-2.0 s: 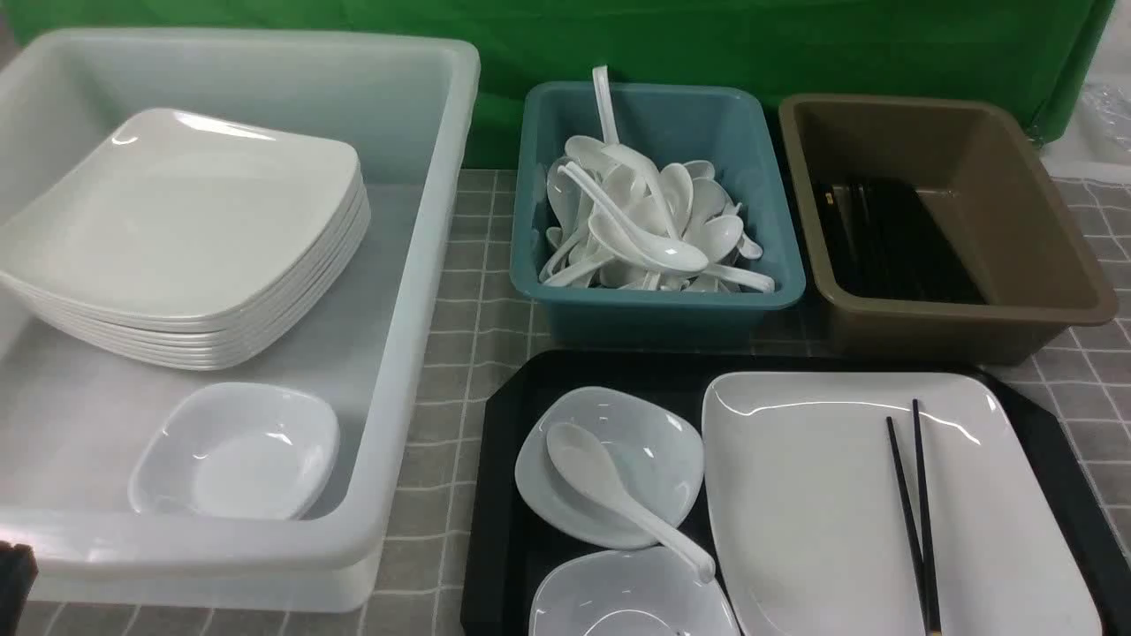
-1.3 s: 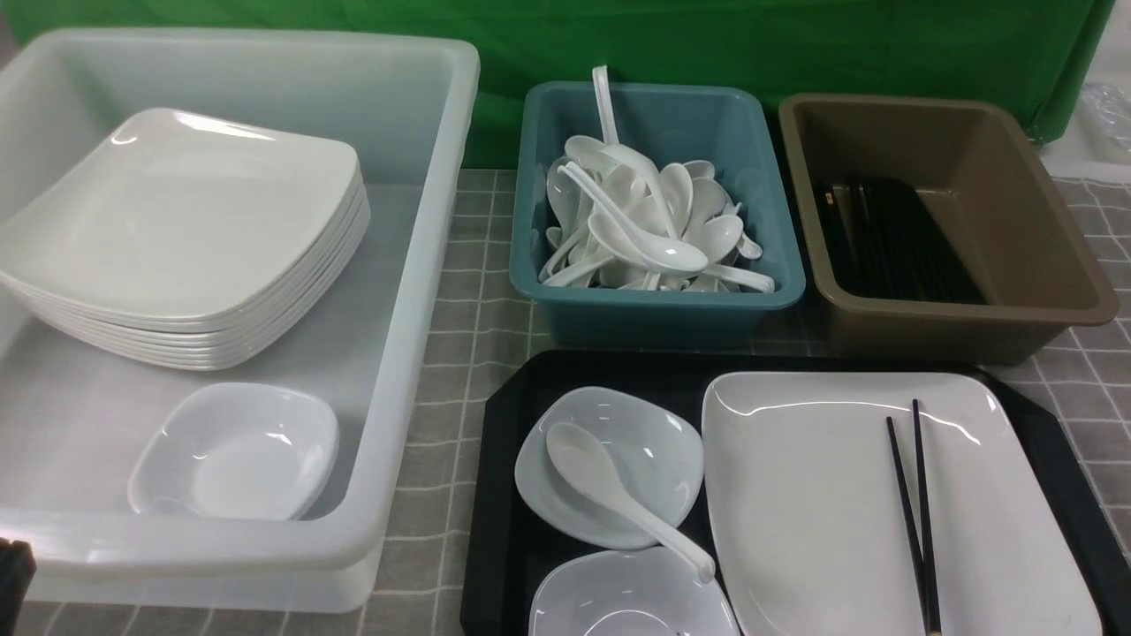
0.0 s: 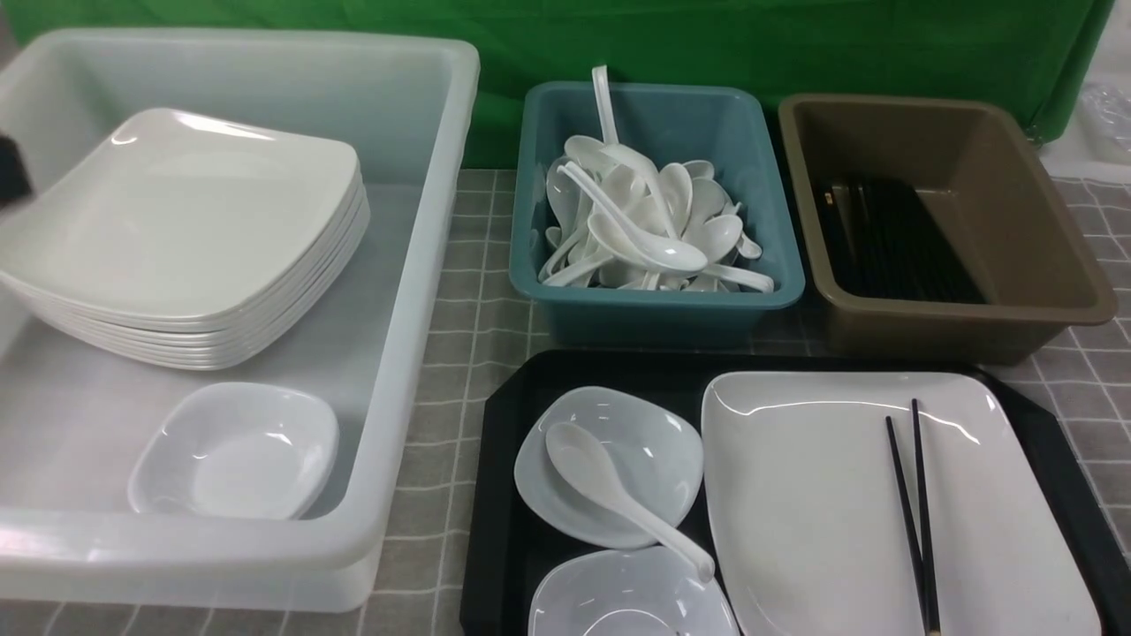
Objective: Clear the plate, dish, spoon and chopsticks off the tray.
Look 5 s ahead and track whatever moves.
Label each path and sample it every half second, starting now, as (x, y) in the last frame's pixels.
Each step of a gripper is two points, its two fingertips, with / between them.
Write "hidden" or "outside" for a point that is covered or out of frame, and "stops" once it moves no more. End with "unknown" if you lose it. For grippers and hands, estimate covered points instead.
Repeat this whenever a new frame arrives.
pair of black chopsticks: (919, 526) (919, 526) (919, 526) (915, 526) (954, 509) (1030, 168) (953, 134) (907, 244) stops
white soup spoon: (619, 493) (619, 493) (619, 493) (619, 493) (619, 493) (619, 493) (619, 493) (620, 492) (626, 488) (631, 484) (644, 478)
robot's left gripper: outside (269, 359)/(272, 359) (489, 490)/(493, 491) (486, 479)/(490, 481) (506, 447)/(510, 448) (676, 123)/(680, 124) (726, 164)/(729, 165) (707, 282)/(709, 283) (684, 426)/(687, 430) (644, 451)/(652, 509) (649, 454)/(651, 515)
robot's right gripper: outside (1117, 512)/outside (915, 543)/(992, 532) (911, 582)/(930, 579) (934, 522)/(945, 520) (1009, 164)/(1020, 165) (931, 112)/(940, 113) (950, 205)/(980, 204) (1110, 287)/(1114, 287) outside outside

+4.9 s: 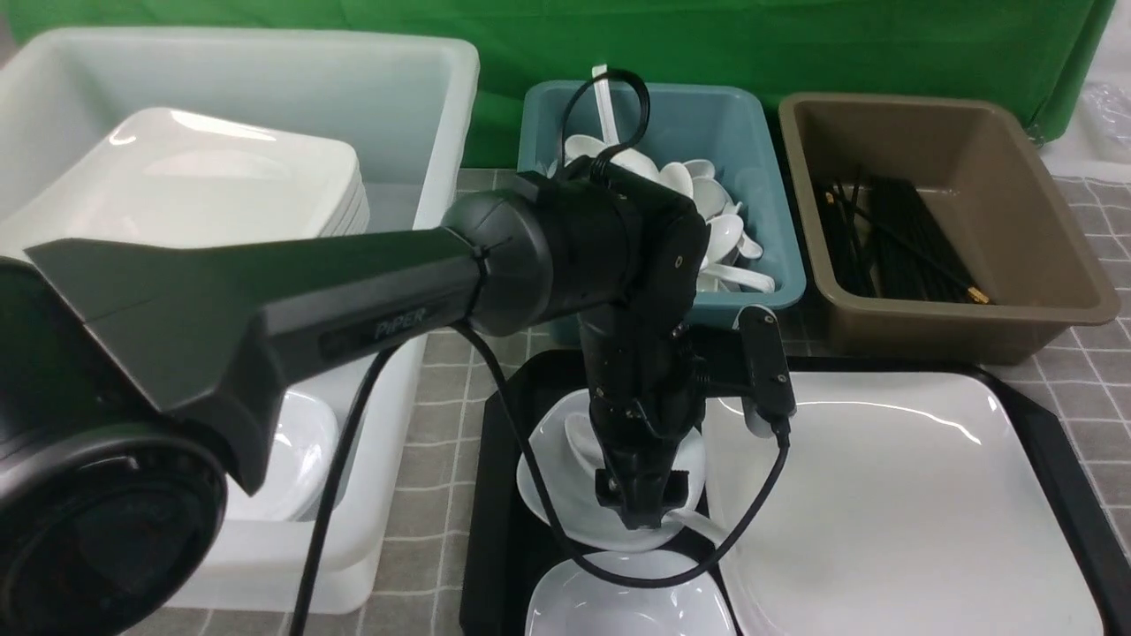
white soup spoon: (636, 481) (675, 466) (667, 237) (665, 146) (668, 217) (668, 217) (668, 217) (668, 217) (668, 217) (668, 217) hidden
small white dish: (610, 468) (610, 468) (610, 468) (610, 468) (610, 468) (610, 468) (611, 468) (615, 470) (620, 471) (635, 409) (557, 385)
robot's left gripper: (645, 453)/(647, 519) (656, 483)/(656, 486) (752, 175)/(754, 177) (673, 114)/(676, 115) (573, 87)/(637, 108) (571, 364)/(571, 364) (570, 347)/(612, 373) (556, 395)/(608, 427) (566, 431)/(592, 445) (578, 365)/(584, 367) (431, 147)/(436, 147)
robot's right gripper: outside outside outside (1015, 175)/(1020, 173) (995, 206)/(1000, 204) (973, 274)/(977, 272) (970, 290)/(973, 288) (968, 390)/(970, 386) (983, 417)/(985, 413) (983, 415)/(985, 411) (869, 300)/(871, 296)

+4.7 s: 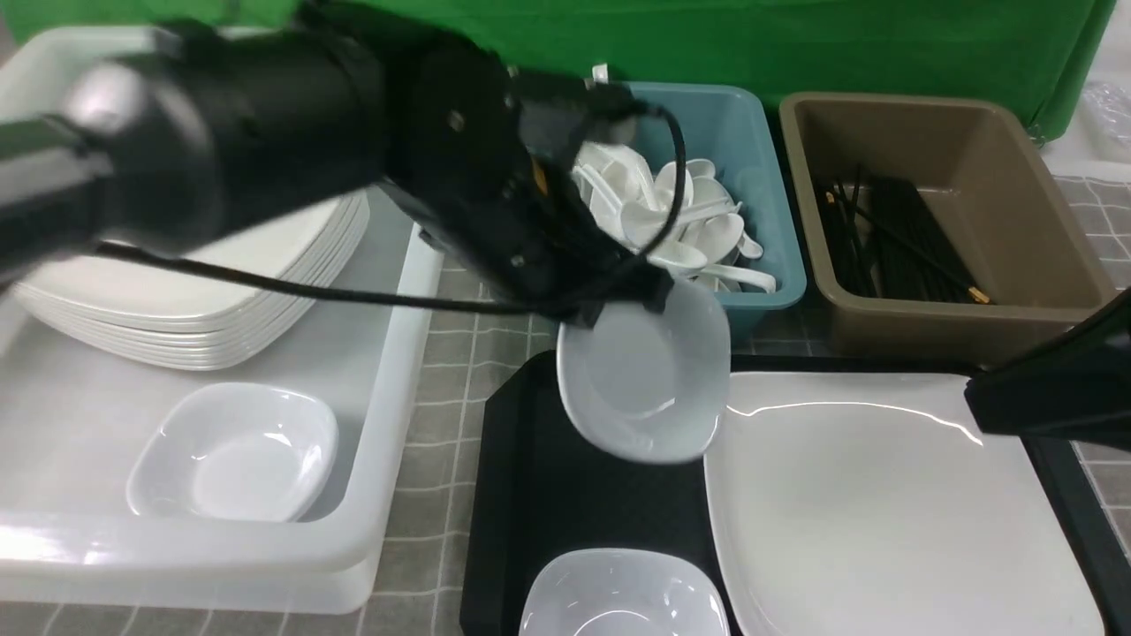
small white dish: (643, 367) (499, 396) (355, 425) (210, 454) (226, 451) (244, 458) stops
small white dish: (624, 615) (624, 615) (624, 615) (624, 615) (624, 615) (624, 615) (624, 615) (624, 615) (627, 616) (645, 605) (661, 532)
robot's left gripper: (586, 303)/(591, 305) (229, 159)/(235, 158) (102, 395)/(106, 391) (91, 421)/(137, 382) (118, 414)/(151, 392) (102, 410)/(121, 402) (462, 411)/(462, 411) (564, 531)/(611, 565) (560, 542)/(619, 592) (575, 588)/(595, 603) (607, 445)/(611, 447)
robot's right gripper: (981, 403)/(983, 399) (694, 288)/(696, 284) (406, 317)/(410, 312) (375, 334)/(379, 328) (375, 334)/(379, 327) (403, 327)/(408, 318) (925, 218)/(931, 213) (1075, 479)/(1080, 473) (1061, 439)/(1067, 434) (1057, 436)/(1063, 430) (1041, 401)/(1047, 395)

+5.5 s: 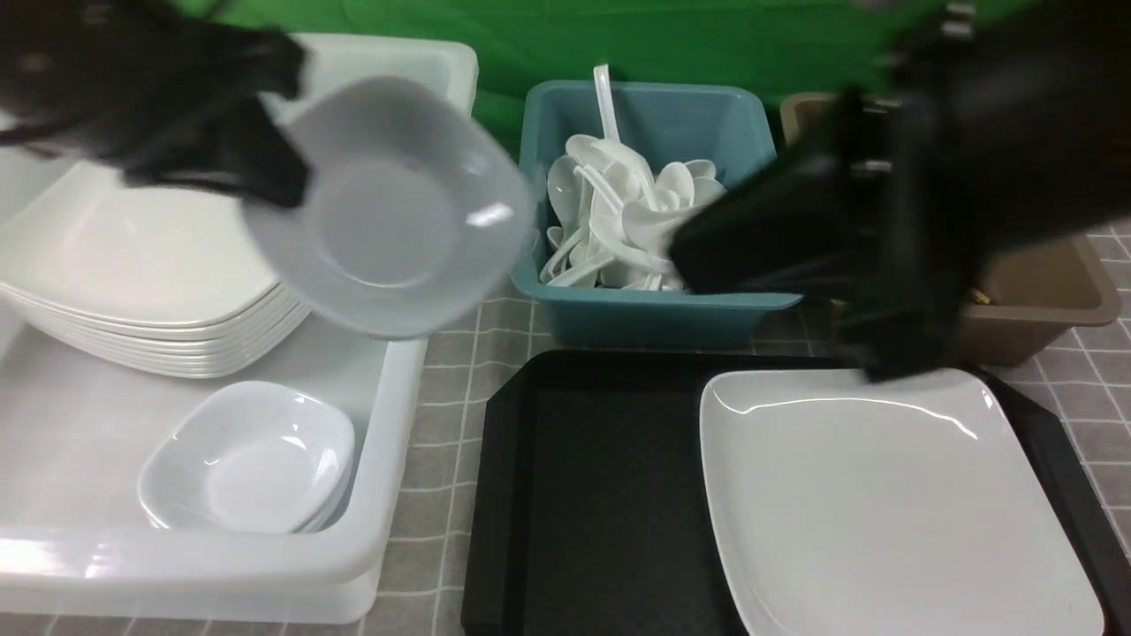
small white dish: (389, 207) (180, 359) (227, 418) (259, 454) (269, 452) (269, 452) (269, 452) hidden (269, 452) stops
large white square plate: (889, 512) (889, 512) (889, 512) (889, 512) (889, 512) (889, 512) (889, 512) (888, 507) (885, 495) (834, 400) (696, 212)
robot's left gripper: (280, 182)/(286, 181) (87, 355)/(92, 353) (156, 432)/(189, 426) (72, 347)/(141, 336) (571, 355)/(575, 356) (690, 362)/(750, 381) (691, 386)/(751, 404) (726, 400)/(757, 407) (743, 346)/(752, 348) (738, 259)/(743, 260) (594, 29)/(599, 28)
robot's right gripper: (673, 261)/(675, 257) (334, 308)/(337, 303) (322, 352)/(325, 347) (477, 334)/(481, 328) (1041, 247)/(1047, 243) outside outside outside outside outside (1103, 255)/(1110, 251)

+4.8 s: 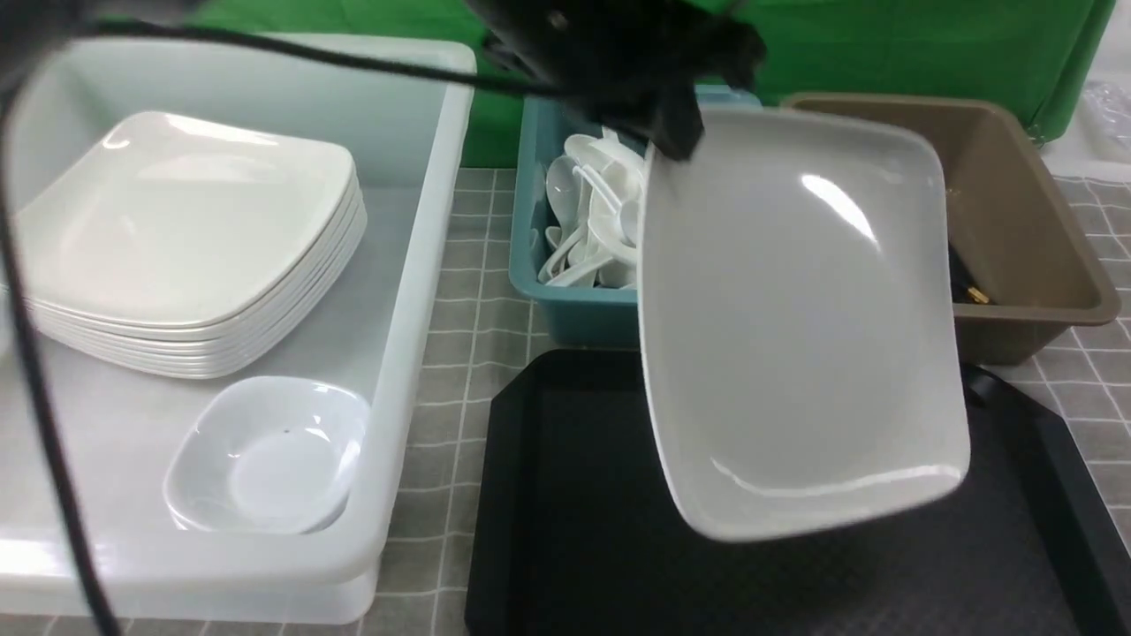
large white square plate: (801, 318) (539, 53) (150, 0) (150, 107) (154, 188) (161, 212) (166, 211) stops
robot's left gripper: (677, 128)/(682, 129) outside outside outside outside outside (38, 42)/(43, 40) outside (360, 263)/(360, 263) (191, 356)/(191, 356) (172, 337)/(173, 337)
robot's right gripper: outside (923, 154)/(927, 151) (543, 51)/(547, 48) (382, 88)/(387, 85) (385, 99)/(390, 96) (410, 149)/(415, 146) (601, 9)/(606, 6) outside outside outside outside

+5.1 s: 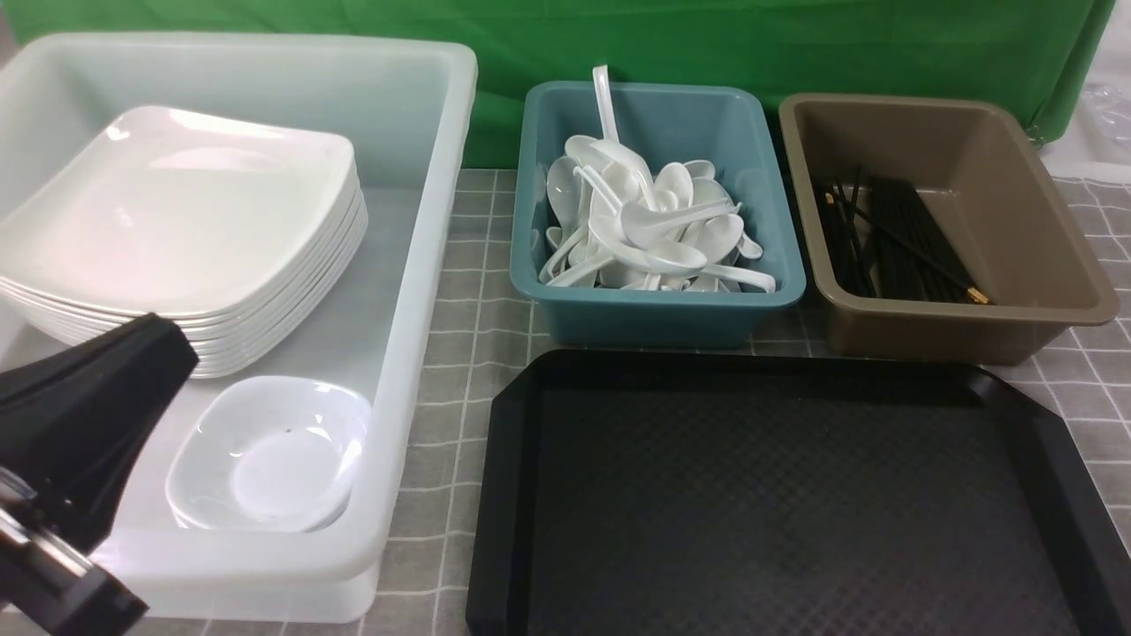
robot's left gripper: (177, 339)/(177, 339) (74, 420)/(75, 420) outside stops

